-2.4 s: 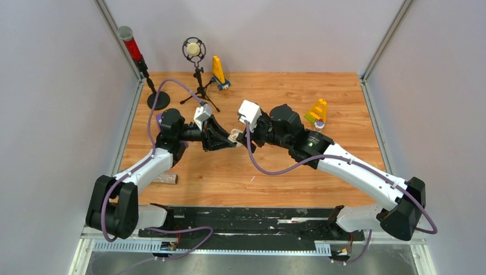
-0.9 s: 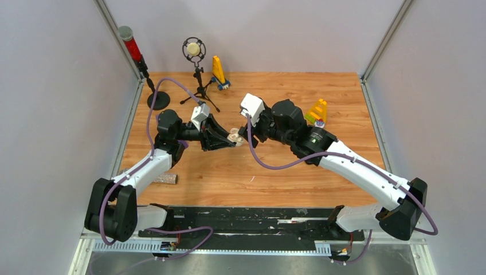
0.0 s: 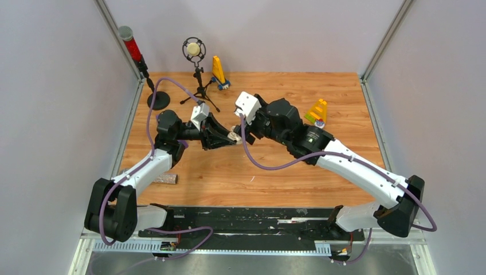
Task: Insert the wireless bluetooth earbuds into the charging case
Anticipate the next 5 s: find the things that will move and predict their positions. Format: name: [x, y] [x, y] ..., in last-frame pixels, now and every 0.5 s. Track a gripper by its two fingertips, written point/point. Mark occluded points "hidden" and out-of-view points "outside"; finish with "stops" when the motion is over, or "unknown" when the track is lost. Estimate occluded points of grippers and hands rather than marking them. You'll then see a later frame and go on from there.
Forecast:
robot's right gripper: [238, 127]/[250, 109] [252, 124]/[260, 102] [252, 162]/[250, 144] [240, 150]/[240, 136] [238, 145]/[237, 135] stops

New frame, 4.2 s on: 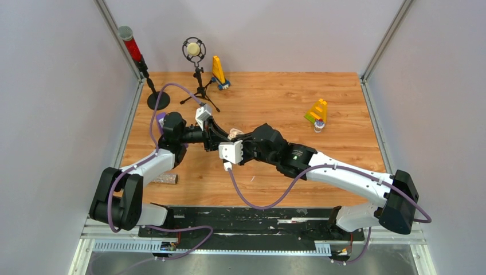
white charging case: [235, 134] [235, 135] [235, 135] hidden [235, 148] [235, 154] stops
white earbud: hidden hidden hidden hidden [242, 145] [242, 149] [236, 152] [234, 154] stops
robot's left gripper: [235, 140]/[235, 144] [235, 141]/[235, 145] [235, 143]/[235, 146] [234, 146]/[234, 150] [234, 151]/[233, 155] [233, 157]/[231, 161] stops
robot's right gripper: [237, 142]/[237, 136] [237, 143]/[237, 137] [237, 139]/[238, 135] [238, 141]/[238, 137] [242, 141]/[242, 137] [243, 151]/[243, 147] [236, 153]/[236, 149] [234, 156]/[233, 152] [233, 155]/[233, 151] [234, 156]/[233, 147] [236, 145]/[237, 135]

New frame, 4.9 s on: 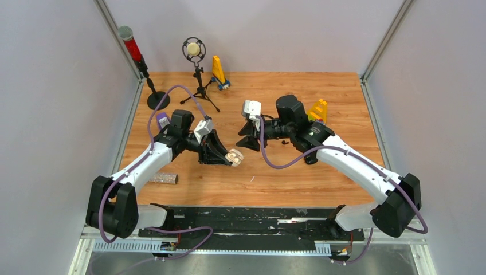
robot's right gripper: [236, 144]/[237, 135] [235, 149]/[236, 138] [235, 153]/[236, 141] [236, 150]/[238, 138] [234, 149]/[236, 137] [233, 152]/[234, 140] [229, 156]/[231, 144] [232, 148]/[234, 135] [233, 149]/[235, 137] [233, 152]/[235, 140] [236, 147]/[239, 133]

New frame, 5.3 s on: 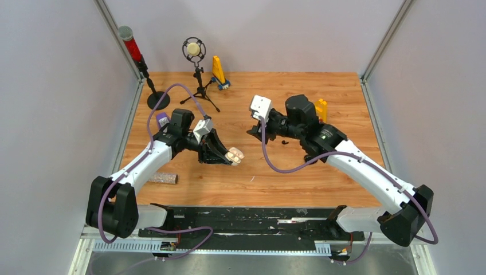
white charging case: [235, 156] [238, 144] [241, 132] [244, 120] stops
robot's left gripper: [233, 159]/[231, 163] [233, 158]/[232, 162] [239, 144]/[238, 147] [244, 123]/[246, 123] [239, 121]/[244, 120] [231, 122]/[245, 120] [226, 114]/[240, 119] [227, 122]/[237, 134] [226, 128]/[235, 141] [224, 122]/[235, 133] [238, 111]/[250, 120]
robot's right gripper: [247, 132]/[251, 119] [242, 152]/[244, 139] [254, 137]/[260, 121] [280, 115]/[293, 105] [283, 116]/[297, 104] [304, 135]/[318, 125] [308, 155]/[317, 144] [313, 161]/[313, 144] [312, 164]/[311, 150] [300, 155]/[300, 144] [262, 141]/[264, 129]

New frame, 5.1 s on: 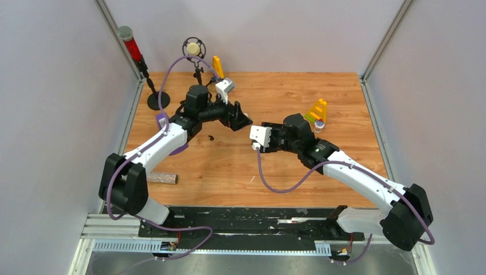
black charging case: hidden hidden hidden hidden hidden hidden hidden [256, 141] [255, 147] [253, 153] [252, 153]
robot's left gripper: [240, 112]/[252, 121] [242, 116]/[254, 126] [250, 119]/[256, 128] [252, 123]/[258, 131] [254, 126]/[258, 132] [255, 127]/[258, 132] [256, 129]/[258, 132] [253, 141]/[253, 145] [252, 145]/[251, 150] [251, 153]/[250, 158] [251, 153]/[250, 158]
robot's right gripper: [260, 140]/[262, 128] [258, 135]/[262, 124] [258, 131]/[262, 120] [255, 133]/[260, 122] [254, 135]/[258, 124] [254, 134]/[259, 123] [253, 135]/[260, 120] [268, 137]/[275, 114] [263, 154]/[263, 136] [258, 153]/[258, 142] [254, 162]/[253, 151]

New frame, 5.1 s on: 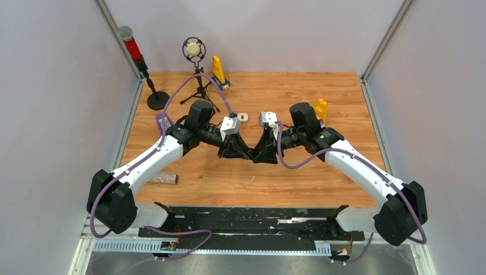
black charging case: [251, 153] [250, 151] [252, 147] [252, 146] [253, 145] [253, 147] [253, 150] [252, 151] [251, 146] [251, 141] [251, 138]
robot's left gripper: [251, 153]/[250, 158] [252, 146]/[249, 162] [253, 140]/[252, 155] [254, 144]/[254, 150] [254, 145]/[254, 150] [253, 148]/[252, 152] [252, 150]/[251, 155] [252, 153]/[251, 157] [251, 137]/[250, 151] [252, 135]/[251, 147] [252, 135]/[251, 145]
robot's right gripper: [253, 161]/[253, 152] [253, 156]/[253, 151] [254, 152]/[254, 146] [254, 150]/[255, 144] [254, 150]/[255, 144] [255, 150]/[257, 141] [255, 153]/[256, 143] [253, 157]/[253, 152] [253, 153]/[253, 148] [252, 149]/[253, 144] [252, 143]/[253, 138]

